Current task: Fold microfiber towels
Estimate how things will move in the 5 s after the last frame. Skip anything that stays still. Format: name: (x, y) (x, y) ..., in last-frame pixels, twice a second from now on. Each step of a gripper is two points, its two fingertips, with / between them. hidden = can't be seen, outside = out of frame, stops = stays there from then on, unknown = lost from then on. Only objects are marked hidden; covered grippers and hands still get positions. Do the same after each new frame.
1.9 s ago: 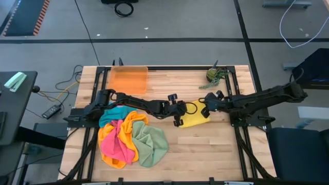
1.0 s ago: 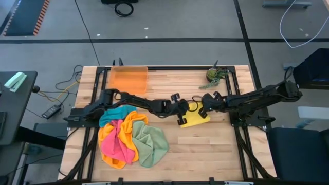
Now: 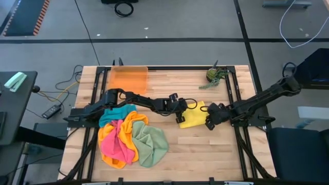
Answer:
yellow towel: (192, 114) (193, 114) (193, 114) (192, 114) (191, 114) (191, 115) (192, 115) (189, 113) (183, 107) (177, 101) (174, 98)
robot's left gripper: (183, 108)/(183, 108) (185, 107)/(185, 107) (187, 115)/(187, 115) (186, 117)/(186, 117) (181, 114)/(181, 116) (187, 112)/(187, 115) (198, 108)/(198, 110) (192, 101)/(193, 104) (179, 89)/(181, 91) (182, 88)/(184, 90) (153, 78)/(156, 81)
robot's right gripper: (207, 118)/(207, 117) (205, 119)/(205, 119) (208, 121)/(208, 121) (205, 118)/(205, 118) (205, 119)/(205, 119) (205, 120)/(205, 120) (214, 116)/(214, 116) (206, 119)/(206, 119) (201, 111)/(201, 111) (194, 104)/(194, 104) (187, 103)/(187, 103)

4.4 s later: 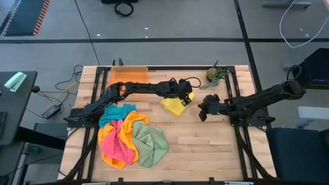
yellow towel: (177, 102) (175, 98) (172, 95) (170, 92) stops
robot's left gripper: (182, 89)/(184, 92) (162, 81)/(163, 84) (137, 91)/(139, 93) (138, 97)/(139, 98) (141, 105)/(142, 106) (141, 108)/(142, 109) (142, 108)/(142, 109) (142, 108)/(143, 108) (136, 115)/(137, 118) (134, 108)/(135, 113) (132, 114)/(133, 118)
robot's right gripper: (198, 105)/(198, 105) (187, 104)/(187, 104) (181, 97)/(181, 97) (173, 82)/(173, 82) (175, 97)/(175, 97) (176, 101)/(177, 101) (175, 93)/(175, 93) (177, 89)/(178, 89) (177, 88)/(177, 88) (182, 112)/(182, 112) (182, 113)/(182, 113)

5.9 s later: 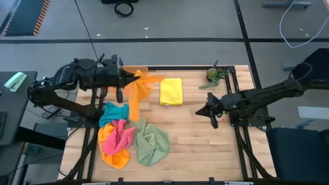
orange towel with white tag: (139, 90) (153, 107) (167, 124) (181, 141) (181, 141) (179, 139) (178, 131) (179, 128) stops
pale green towel: (151, 142) (150, 142) (150, 143) (150, 143) (150, 145) (144, 142) (142, 135) stops
robot's left gripper: (142, 77)/(142, 77) (189, 98)/(189, 98) (181, 126)/(181, 126) (162, 130)/(161, 135) (152, 134)/(151, 141) (139, 132)/(139, 137) (145, 125)/(144, 128) (164, 113)/(165, 118) (170, 110)/(170, 115) (175, 115)/(174, 119) (172, 117)/(171, 120)
robot's right gripper: (196, 114)/(196, 114) (211, 111)/(211, 111) (214, 107)/(214, 107) (196, 125)/(196, 125) (192, 131)/(195, 127) (190, 133)/(191, 132) (196, 117)/(196, 117) (195, 118)/(195, 118) (196, 122)/(196, 122) stops

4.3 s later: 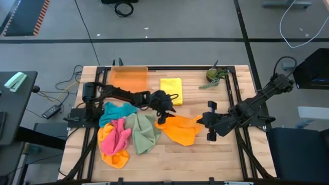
orange towel with white tag: (180, 128) (181, 128) (181, 128) (192, 107) (196, 106) (191, 136) (194, 146) (194, 147) (194, 147) (194, 144) (193, 139)
robot's left gripper: (176, 112)/(175, 117) (172, 116)/(171, 119) (169, 117)/(169, 117) (176, 107)/(176, 107) (170, 104)/(170, 104) (171, 149)/(170, 150) (170, 139)/(168, 142) (172, 134)/(172, 135) (170, 135)/(170, 136) (164, 134)/(164, 134) (161, 121)/(161, 122)
robot's right gripper: (197, 122)/(197, 122) (197, 122)/(197, 122) (200, 120)/(200, 120) (214, 95)/(214, 95) (218, 101)/(218, 101) (217, 154)/(217, 154) (221, 158)/(221, 158) (226, 161)/(226, 160) (208, 132)/(209, 130) (209, 124)/(210, 123) (217, 118)/(218, 117)

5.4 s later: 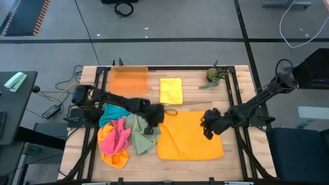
pale green towel: (143, 133) (139, 137) (135, 142) stops
robot's left gripper: (158, 127)/(158, 128) (141, 143)/(141, 143) (154, 149)/(154, 149) (171, 157)/(170, 158) (177, 158)/(177, 162) (171, 158)/(171, 164) (169, 156)/(169, 161) (168, 156)/(169, 160) (168, 156)/(168, 160) (168, 156)/(168, 159) (168, 155)/(168, 155)
robot's right gripper: (200, 126)/(201, 125) (199, 134)/(200, 133) (200, 132)/(200, 131) (200, 146)/(200, 144) (216, 157)/(216, 155) (221, 157)/(220, 156) (227, 159)/(227, 157) (229, 157)/(226, 150) (226, 152)/(225, 148) (226, 151)/(226, 151) (225, 153)/(225, 153)

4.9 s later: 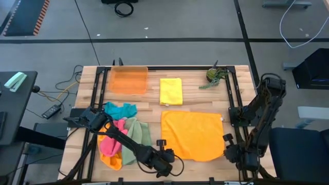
orange towel with white tag: (193, 136) (195, 136) (195, 136) (195, 136) (196, 136) (197, 139) (192, 143) (192, 146) (192, 144) (192, 142) (193, 139)
robot's left gripper: (169, 156)/(169, 156) (167, 153)/(167, 156) (170, 157)/(171, 164) (168, 156)/(168, 162) (169, 155)/(169, 155) (167, 142)/(167, 142) (158, 163)/(158, 164) (164, 156)/(164, 156) (164, 137)/(164, 138) (161, 136)/(161, 136) (161, 134)/(162, 135)
robot's right gripper: (224, 154)/(224, 154) (229, 149)/(229, 149) (229, 148)/(229, 148) (229, 148)/(229, 148) (230, 147)/(230, 147) (226, 162)/(226, 162) (229, 160)/(229, 160) (228, 150)/(228, 150) (224, 134)/(224, 134) (222, 129)/(222, 129) (222, 127)/(222, 127)

